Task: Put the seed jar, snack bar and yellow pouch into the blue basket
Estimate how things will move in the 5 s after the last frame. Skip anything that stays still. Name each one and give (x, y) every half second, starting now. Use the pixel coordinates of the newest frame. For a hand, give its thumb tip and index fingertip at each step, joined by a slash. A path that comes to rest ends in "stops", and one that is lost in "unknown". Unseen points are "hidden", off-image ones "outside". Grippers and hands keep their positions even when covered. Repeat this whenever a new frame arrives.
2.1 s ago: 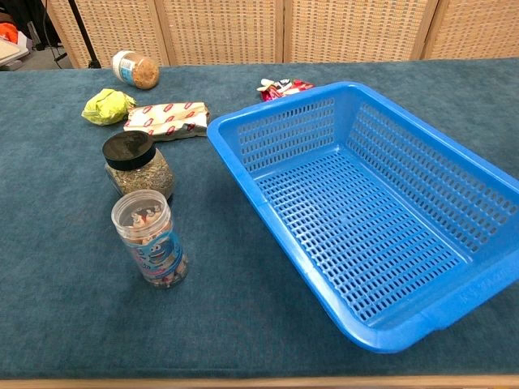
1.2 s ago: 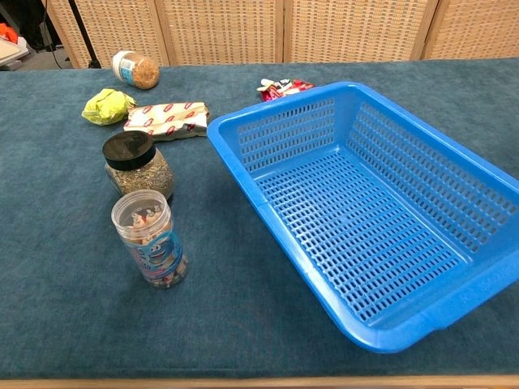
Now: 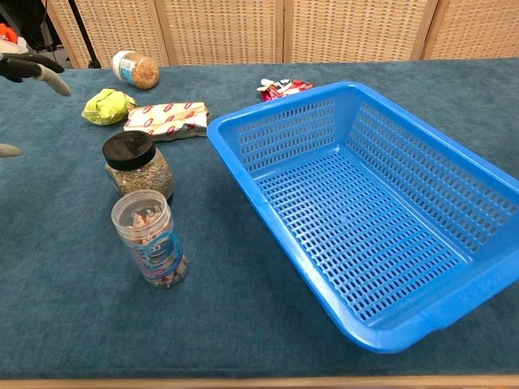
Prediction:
seed jar with black lid: (139, 168) (139, 168) (139, 168) (137, 168) (134, 148) (141, 92) (229, 40) (347, 98) (316, 116) (304, 156) (315, 171)
five-fingered robot hand: (19, 152)/(68, 93) (75, 156)/(122, 100) (101, 165)/(141, 120) (118, 174)/(151, 142) (113, 154)/(146, 119) (118, 95)/(151, 58) (214, 41)/(246, 2) (326, 97)/(362, 58) (304, 121)/(339, 83) (275, 144)/(314, 97) (218, 119)/(267, 55)

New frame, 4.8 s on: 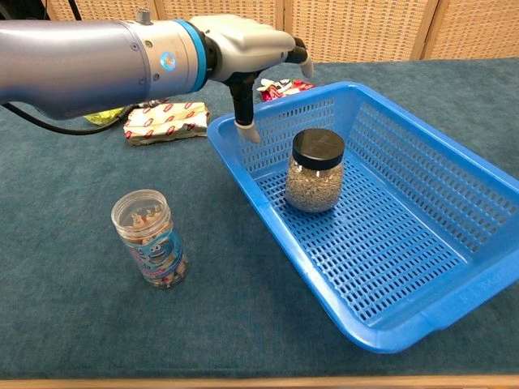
gold and red wrapped snack bar: (166, 122) (166, 122) (166, 122) (166, 123) (166, 120) (173, 93) (213, 61) (323, 37) (407, 79) (411, 188) (392, 244)
five-fingered robot hand: (258, 140)/(309, 76) (166, 98)/(211, 35) (123, 106)/(161, 49) (143, 137)/(177, 88) (157, 143)/(188, 102) (165, 112)/(195, 70) (204, 77)/(231, 33) (311, 58)/(339, 2) (386, 110)/(434, 40) (378, 143)/(442, 64) (291, 111)/(344, 41)

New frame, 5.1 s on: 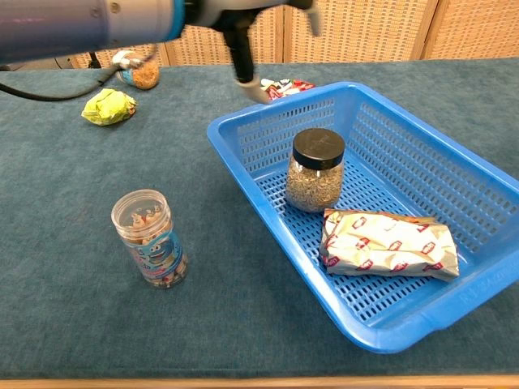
crumpled yellow pouch: (109, 107) (109, 107) (109, 107) (109, 107) (109, 108) (112, 118) (110, 102) (138, 71) (218, 36) (294, 44) (297, 112)
five-fingered robot hand: (266, 100)/(315, 34) (145, 72)/(184, 20) (91, 86)/(126, 42) (75, 112)/(110, 66) (78, 135)/(109, 90) (92, 127)/(119, 103) (91, 113)/(117, 88) (116, 83)/(141, 53) (188, 53)/(218, 10) (256, 65)/(296, 12) (271, 111)/(312, 53)

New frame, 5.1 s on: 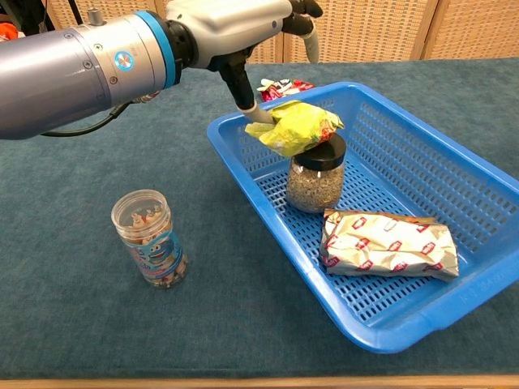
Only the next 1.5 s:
crumpled yellow pouch: (295, 127) (275, 144) (260, 164) (260, 164)
five-fingered robot hand: (272, 121)/(314, 62) (233, 113)/(282, 39) (136, 94)/(178, 14) (12, 109)/(49, 12)

